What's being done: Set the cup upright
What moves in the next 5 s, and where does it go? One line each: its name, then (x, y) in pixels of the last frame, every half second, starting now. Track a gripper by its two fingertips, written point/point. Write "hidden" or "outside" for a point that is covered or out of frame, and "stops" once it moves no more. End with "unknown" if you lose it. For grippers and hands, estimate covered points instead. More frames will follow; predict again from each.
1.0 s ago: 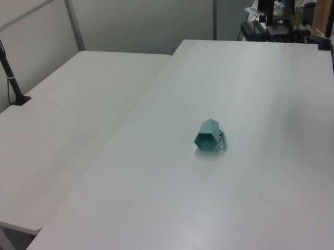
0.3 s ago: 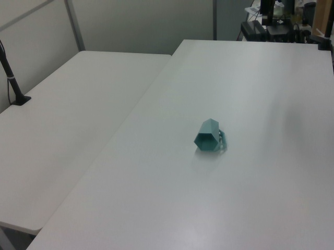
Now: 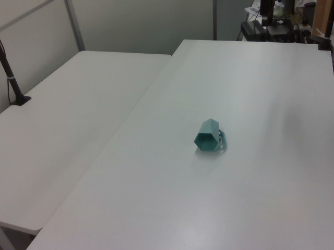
gripper: (270, 15)/(265, 24) (253, 32)/(248, 45) (226, 59)/(218, 75) (216, 80)/(209, 101) (208, 93)/(203, 117) (206, 101)/(203, 127) (207, 117)/(206, 143) (207, 118)/(206, 144) (208, 121)/(206, 141) (208, 123)/(208, 129) (208, 124)/(208, 128)

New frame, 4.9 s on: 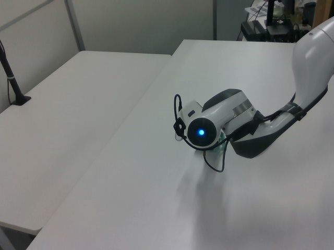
teal faceted cup: (209, 135) (209, 135) (209, 136) (206, 124) (205, 112) (215, 92) (219, 84) (229, 98) (231, 104) (231, 107) (231, 107)
gripper: (208, 124)/(208, 128) (210, 122)/(209, 127) (213, 122)/(212, 127) (206, 108)/(206, 109) (208, 99)/(207, 99) (217, 76)/(217, 76) (227, 72)/(226, 72) (238, 87)/(237, 87) (237, 94)/(236, 95) (240, 92)/(233, 96) (243, 65)/(230, 72)

